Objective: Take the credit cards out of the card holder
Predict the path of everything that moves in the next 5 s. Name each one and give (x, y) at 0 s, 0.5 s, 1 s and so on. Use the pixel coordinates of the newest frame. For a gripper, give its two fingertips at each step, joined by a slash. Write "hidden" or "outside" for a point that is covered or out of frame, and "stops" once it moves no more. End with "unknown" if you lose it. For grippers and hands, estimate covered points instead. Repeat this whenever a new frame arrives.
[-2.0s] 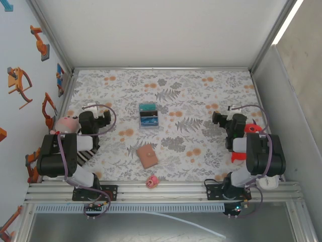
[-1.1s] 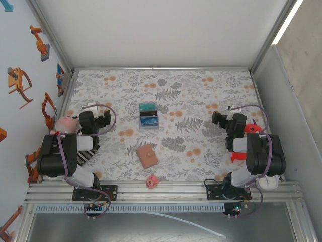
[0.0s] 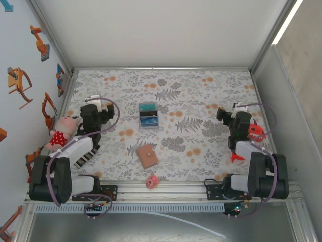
robot's left gripper: (90, 105)/(109, 105) (104, 117)/(122, 115) (122, 143)/(139, 142) (129, 155)/(146, 155) (137, 155)/(154, 157) (144, 151)/(160, 154) (141, 153)/(158, 158) (142, 155)/(158, 160) (143, 155)/(157, 160) (143, 150)/(155, 156) (149, 142)/(160, 147)
robot's right gripper: (223, 108)/(240, 112) (221, 107)/(239, 112) (211, 112)/(230, 116) (210, 115)/(228, 119) (209, 117)/(227, 122) (210, 116)/(227, 121) (209, 116)/(227, 121) (208, 115)/(226, 121) (206, 116)/(223, 121) (200, 117)/(216, 123) (185, 124)/(195, 131)

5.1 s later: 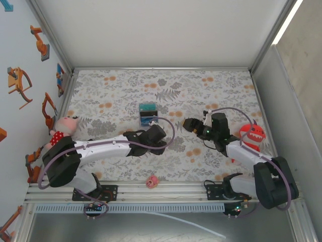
brown leather card holder: hidden hidden (162, 130) (163, 127) (164, 125) (168, 125) (169, 125) (168, 125) (167, 123) (166, 122) (164, 117)
robot's left gripper: (150, 139)/(162, 145) (154, 132)/(166, 138) (155, 130)/(166, 137) (154, 127)/(167, 136) (146, 121)/(161, 131) (150, 119)/(158, 129) (160, 126)/(164, 134) (165, 128)/(166, 132) (164, 129)/(165, 133) (165, 130)/(165, 131) (162, 124)/(163, 125)
robot's right gripper: (183, 123)/(191, 129) (170, 124)/(175, 127) (163, 126)/(166, 127) (163, 124)/(164, 124) (168, 119)/(169, 119) (172, 117)/(173, 116) (171, 118)/(172, 117) (171, 118)/(171, 117) (170, 117)/(171, 116) (171, 117)/(172, 115) (179, 113)/(183, 112)

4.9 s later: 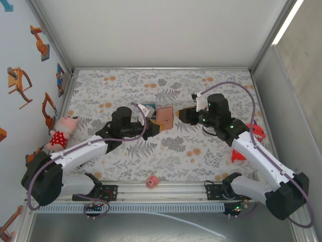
brown leather card holder: (165, 118) (163, 112) stops
robot's left gripper: (162, 126)/(163, 127) (161, 120)/(162, 121) stops
robot's right gripper: (178, 112)/(183, 111) (172, 115)/(177, 115) (165, 113)/(169, 113) (162, 113)/(167, 113) (164, 112)/(168, 112) (165, 112)/(167, 112) (166, 112)/(167, 112) stops

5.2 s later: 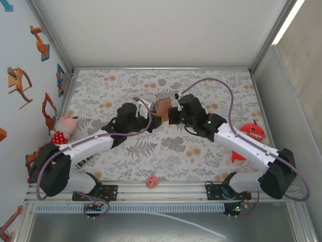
brown leather card holder: (164, 110) (163, 109) (163, 111) (161, 115) (161, 117) (161, 118) (163, 118) (167, 115) (169, 112) stops
robot's left gripper: (162, 117)/(163, 118) (161, 116)/(162, 117) (162, 119)/(163, 120) (159, 124)/(160, 126) (159, 127)/(159, 128) (160, 126)/(160, 127) (164, 119)/(166, 128) (165, 114)/(170, 123) (166, 111)/(173, 119) (167, 115)/(174, 121) (166, 117)/(169, 119)
robot's right gripper: (170, 111)/(170, 111) (173, 110)/(173, 110) (172, 110)/(179, 108) (169, 115)/(174, 113) (168, 118)/(171, 115) (169, 117)/(169, 116) (171, 120)/(171, 120) (176, 116)/(176, 116) (180, 113)/(181, 113) (182, 112)/(183, 112) (183, 114)/(183, 114)

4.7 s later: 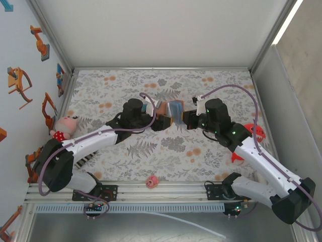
robot's left gripper: (167, 117)/(172, 121) (167, 117)/(167, 118) (168, 117)/(169, 117) (168, 116)/(168, 116) (167, 119)/(168, 119) (167, 117)/(167, 117) (161, 114)/(166, 117) (159, 113)/(166, 117) (159, 112)/(166, 115) (161, 112)/(167, 116) (150, 111)/(162, 114)

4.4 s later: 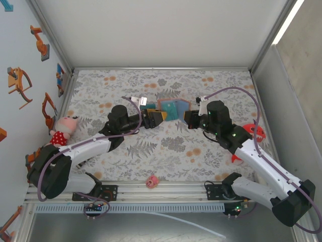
brown leather card holder: (174, 110) (173, 111) (171, 112) (170, 113) (170, 113) (171, 114) (168, 117) (167, 121) (171, 125) (177, 130) (180, 134)
robot's left gripper: (161, 112)/(166, 116) (154, 111)/(164, 114) (150, 110)/(162, 115) (153, 106)/(166, 111) (157, 110)/(165, 114) (158, 112)/(166, 116) (154, 115)/(163, 119) (159, 118)/(165, 120) (166, 124)/(169, 125) (170, 131)/(171, 132) (174, 134)/(176, 135)
robot's right gripper: (185, 113)/(185, 113) (183, 114)/(184, 114) (181, 115)/(182, 115) (180, 116)/(181, 116) (178, 117)/(179, 117) (180, 116)/(181, 116) (178, 119)/(179, 119) (176, 122)/(177, 122) (182, 124)/(182, 124) (191, 131)/(198, 132) (196, 128)/(206, 130)

